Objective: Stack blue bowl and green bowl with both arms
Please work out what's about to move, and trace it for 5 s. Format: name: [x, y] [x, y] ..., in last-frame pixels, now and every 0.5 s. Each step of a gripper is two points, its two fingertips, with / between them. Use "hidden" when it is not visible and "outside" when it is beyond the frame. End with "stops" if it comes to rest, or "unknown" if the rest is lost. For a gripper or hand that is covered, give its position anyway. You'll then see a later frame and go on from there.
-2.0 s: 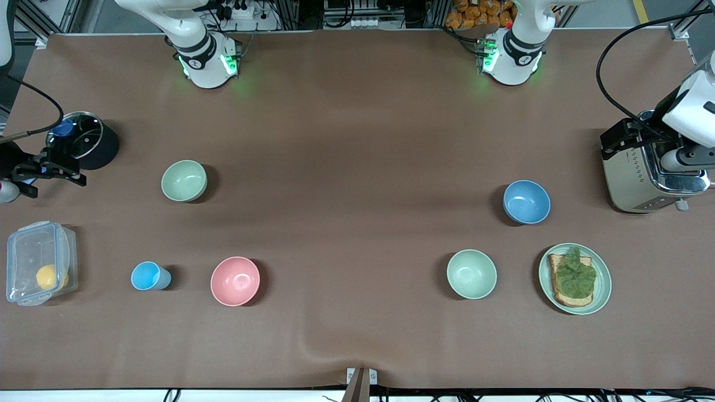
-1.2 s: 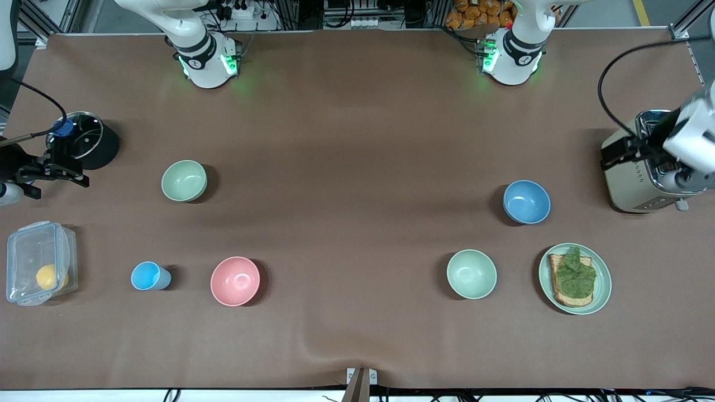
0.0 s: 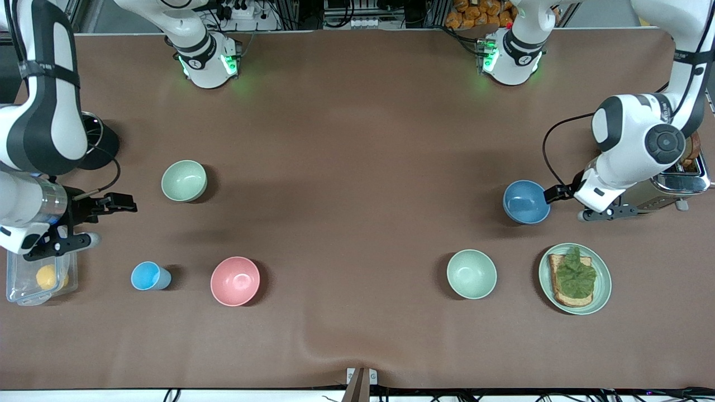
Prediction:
green bowl: [184, 181] [184, 181] [184, 181] [184, 181] [184, 181] [187, 183] [213, 183] [254, 181] [305, 177] [355, 173] [363, 174]
blue bowl: [526, 202] [526, 202] [526, 202] [526, 202] [526, 202] [524, 204] [526, 207] [523, 207] [517, 207] [510, 207] [488, 210]
robot's left gripper: [549, 202]/[579, 198] [539, 202]/[568, 199] [534, 204]/[562, 200] [535, 204]/[556, 202] [538, 204]/[551, 203] [544, 204]/[545, 204] [544, 205]/[546, 205] [555, 213]/[556, 212] [567, 212]/[569, 212] [537, 208]/[539, 209] [509, 211]/[511, 211]
robot's right gripper: [98, 218]/[133, 208] [97, 222]/[129, 214] [127, 199]/[155, 191] [141, 195]/[166, 189] [151, 192]/[170, 187] [165, 189]/[166, 188] [189, 184]/[190, 184] [240, 182]/[241, 182] [312, 168]/[313, 168] [345, 163]/[346, 163] [342, 163]/[352, 168]

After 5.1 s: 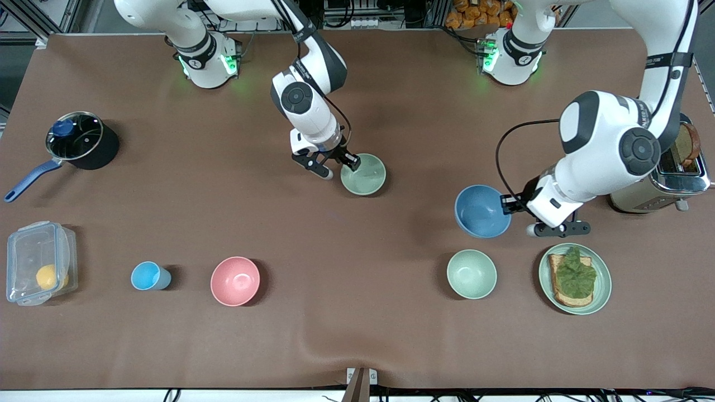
blue bowl: [483, 211] [449, 206] [420, 201] [400, 196] [386, 189] [376, 181] [368, 176] stops
robot's left gripper: [505, 211]/[506, 211] [474, 205]/[476, 205] [441, 198]/[443, 197] [424, 192]/[425, 191] [406, 182]/[408, 181] [396, 172]/[398, 172] [388, 167]/[390, 166] [382, 168]/[383, 167] [379, 166]/[380, 165] [382, 164]/[383, 164] [374, 169]/[388, 163]
robot's right gripper: [341, 162]/[354, 169] [324, 154]/[346, 173] [304, 162]/[321, 187] [318, 178]/[327, 205] [324, 179]/[332, 206] stops

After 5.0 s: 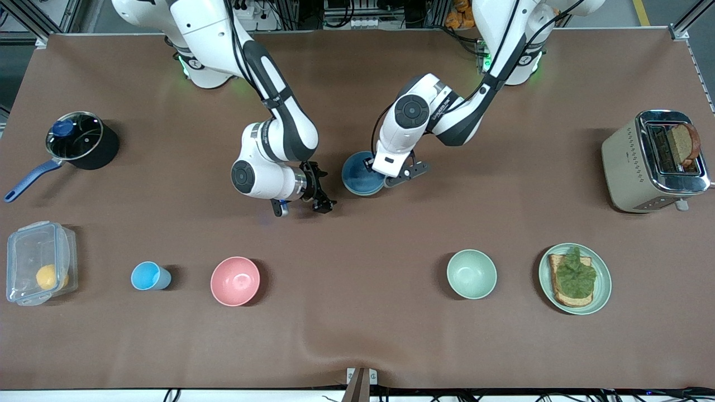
robot's left gripper: [374, 170]/[389, 163] [388, 191]/[416, 179] [444, 201]/[476, 185] [510, 204]/[544, 184] [561, 189]/[601, 176] [586, 171]/[633, 170] [591, 161]/[640, 161] [591, 156]/[640, 156] [591, 150]/[641, 151] [583, 148]/[634, 149] [589, 147]/[639, 148]
robot's right gripper: [326, 176]/[334, 202] [326, 175]/[334, 202] [326, 174]/[335, 201] [320, 177]/[329, 204] [308, 172]/[318, 199] [265, 164]/[279, 193] [217, 160]/[236, 189] [124, 157]/[150, 180] [66, 155]/[93, 171] [42, 149]/[76, 159] [34, 145]/[73, 150]

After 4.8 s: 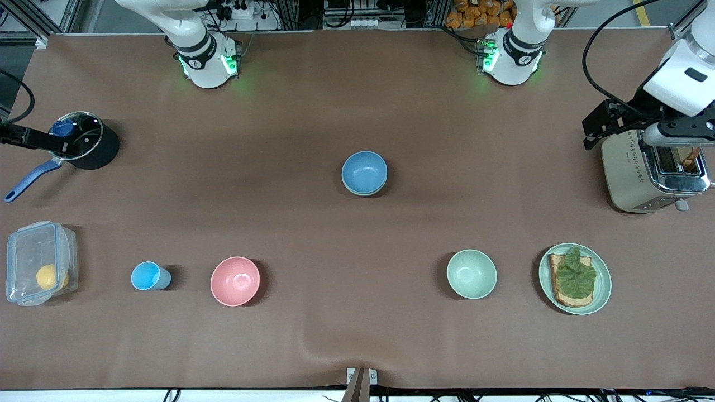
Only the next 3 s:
robot's left gripper: [588, 147]/[638, 148] [590, 148]/[639, 148] [593, 148]/[642, 148] [592, 149]/[641, 148] [592, 148]/[641, 148] [590, 138]/[639, 138] [589, 133]/[638, 133]

